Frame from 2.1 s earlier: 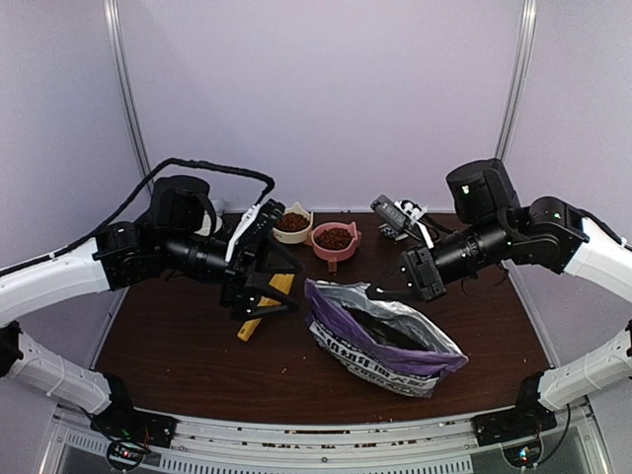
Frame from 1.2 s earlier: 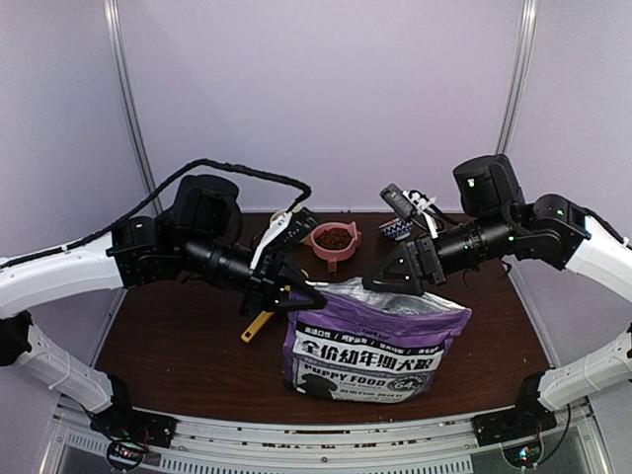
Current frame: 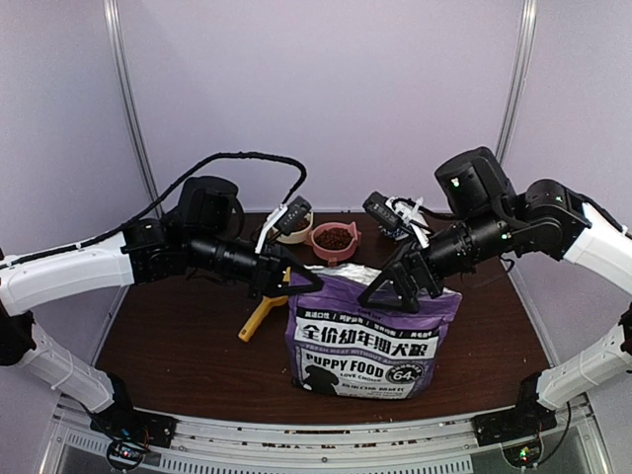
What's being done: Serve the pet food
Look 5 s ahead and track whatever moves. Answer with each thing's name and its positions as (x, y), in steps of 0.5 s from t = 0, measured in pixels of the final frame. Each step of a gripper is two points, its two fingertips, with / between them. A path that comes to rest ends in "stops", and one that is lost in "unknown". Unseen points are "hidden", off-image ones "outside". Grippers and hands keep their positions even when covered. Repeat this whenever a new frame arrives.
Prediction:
purple puppy food bag: (368, 334) (367, 334) (366, 336) (364, 338) (362, 338) (360, 339) (361, 340) (363, 340) (364, 339) (358, 335) (349, 331)
robot's left gripper: (320, 284)/(320, 284) (318, 285)/(319, 291) (312, 294)/(312, 294) (309, 285)/(308, 291) (304, 283)/(304, 283) (307, 283)/(307, 283) (310, 277)/(308, 285) (320, 284)/(320, 284) (321, 282)/(321, 282) (314, 277)/(314, 278) (303, 272)/(303, 272)
robot's right gripper: (360, 303)/(380, 275) (367, 297)/(368, 296) (352, 309)/(362, 293) (329, 293)/(330, 292) (315, 295)/(321, 285) (312, 292)/(315, 288) (334, 294)/(335, 293) (344, 299)/(349, 291) (357, 300)/(359, 297) (372, 301)/(373, 298) (382, 299)/(387, 292)

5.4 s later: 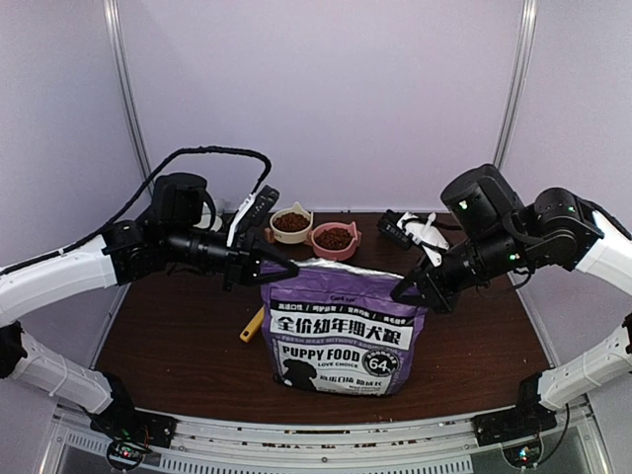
purple puppy food bag: (342, 328) (332, 324) (321, 322) (310, 320) (306, 319) (304, 321) (302, 322) (303, 323) (306, 323) (309, 324) (316, 321)
robot's left gripper: (296, 270)/(296, 270) (287, 268)/(287, 269) (275, 268)/(275, 268) (258, 267)/(258, 267) (257, 264)/(259, 271) (322, 246)/(329, 274) (352, 281)/(353, 287) (345, 281)/(346, 287) (337, 282)/(337, 282) (330, 278)/(330, 282) (318, 272)/(318, 273)
robot's right gripper: (394, 295)/(397, 291) (395, 296)/(401, 288) (385, 302)/(400, 283) (380, 279)/(393, 266) (368, 279)/(369, 277) (364, 280)/(364, 279) (364, 282)/(364, 281) (368, 283)/(368, 282) (370, 281)/(371, 280) (373, 279)/(374, 278) (379, 275)/(379, 274)

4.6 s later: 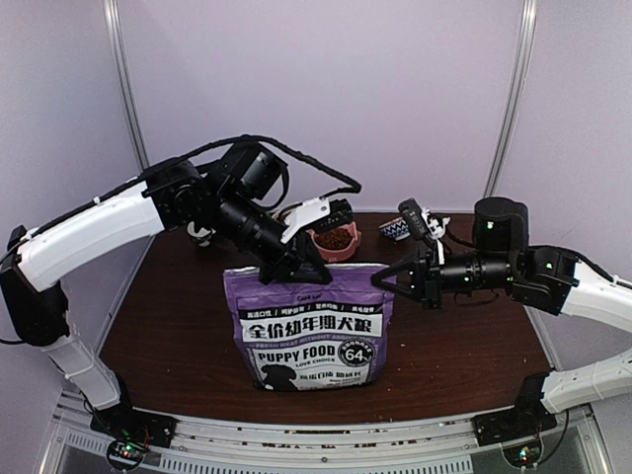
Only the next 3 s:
purple puppy food bag: (310, 324) (319, 319) (335, 306) (348, 296) (343, 303) stops
robot's left gripper: (327, 278)/(327, 279) (318, 272)/(318, 273) (267, 240)/(275, 257) (211, 200)/(235, 207) (104, 269)/(135, 254) (101, 295)/(133, 283) (103, 263)/(135, 253)
robot's right gripper: (374, 278)/(375, 277) (379, 275)/(379, 273) (405, 254)/(406, 253) (420, 185)/(454, 187) (492, 217)/(524, 232) (494, 265)/(526, 277) (496, 249)/(529, 260)

